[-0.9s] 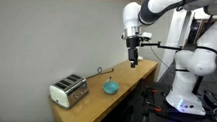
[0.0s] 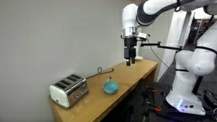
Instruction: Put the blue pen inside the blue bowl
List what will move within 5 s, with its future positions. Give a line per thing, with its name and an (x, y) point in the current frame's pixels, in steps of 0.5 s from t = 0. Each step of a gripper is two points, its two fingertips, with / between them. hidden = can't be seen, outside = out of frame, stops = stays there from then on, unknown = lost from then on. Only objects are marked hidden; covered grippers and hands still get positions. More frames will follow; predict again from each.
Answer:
blue-capped white marker pen: (109, 79) (109, 79) (109, 79) (109, 79) (109, 79) (109, 79) (109, 79) (109, 79) (109, 79) (107, 77) (106, 75)
gripper: (133, 64)/(129, 65) (122, 63)/(114, 63) (117, 68)/(108, 67) (113, 73)/(106, 72) (111, 74)/(104, 73) (111, 73)/(104, 72) (112, 75)/(106, 74) (111, 80)/(106, 78) (110, 80)/(107, 79) (108, 80)/(108, 79) (107, 76)/(106, 76)

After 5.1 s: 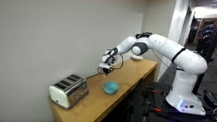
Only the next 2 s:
blue-capped white marker pen: (106, 75) (107, 76) (108, 79) (110, 83) (112, 86)
gripper: (107, 76)/(106, 75) (107, 76)/(106, 75) (109, 80)/(108, 80) (111, 82)/(109, 81) (113, 82)/(109, 82)

